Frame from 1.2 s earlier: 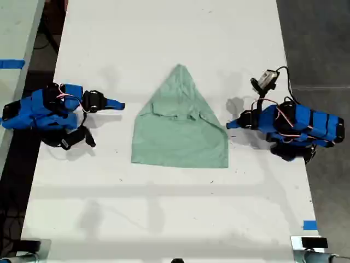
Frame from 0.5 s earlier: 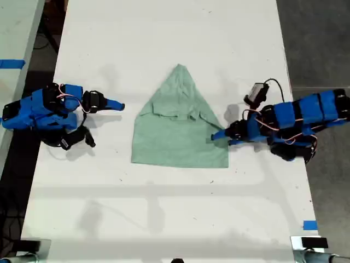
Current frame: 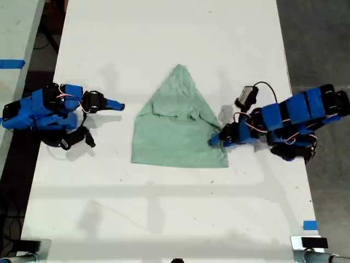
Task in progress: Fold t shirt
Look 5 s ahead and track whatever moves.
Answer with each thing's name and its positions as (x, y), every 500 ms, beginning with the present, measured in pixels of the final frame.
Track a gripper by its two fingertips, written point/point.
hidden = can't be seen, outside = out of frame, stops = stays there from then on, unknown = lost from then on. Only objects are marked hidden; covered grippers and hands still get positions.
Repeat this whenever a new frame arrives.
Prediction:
green t-shirt: (179, 126) (180, 126) (171, 130) (169, 131) stops
robot's left gripper: (124, 107)/(124, 107) (124, 107)/(124, 107) (124, 107)/(124, 107) (124, 107)/(124, 107) (124, 107)/(124, 107) (122, 116)/(122, 116) (122, 116)/(123, 116) (122, 116)/(123, 116) (121, 109)/(122, 109) (116, 92)/(118, 90) (125, 109)/(127, 106)
robot's right gripper: (221, 143)/(229, 146) (221, 141)/(223, 142) (193, 142)/(195, 142) (182, 135)/(199, 136) (212, 137)/(213, 137) (221, 132)/(222, 132) (224, 131)/(225, 132) stops

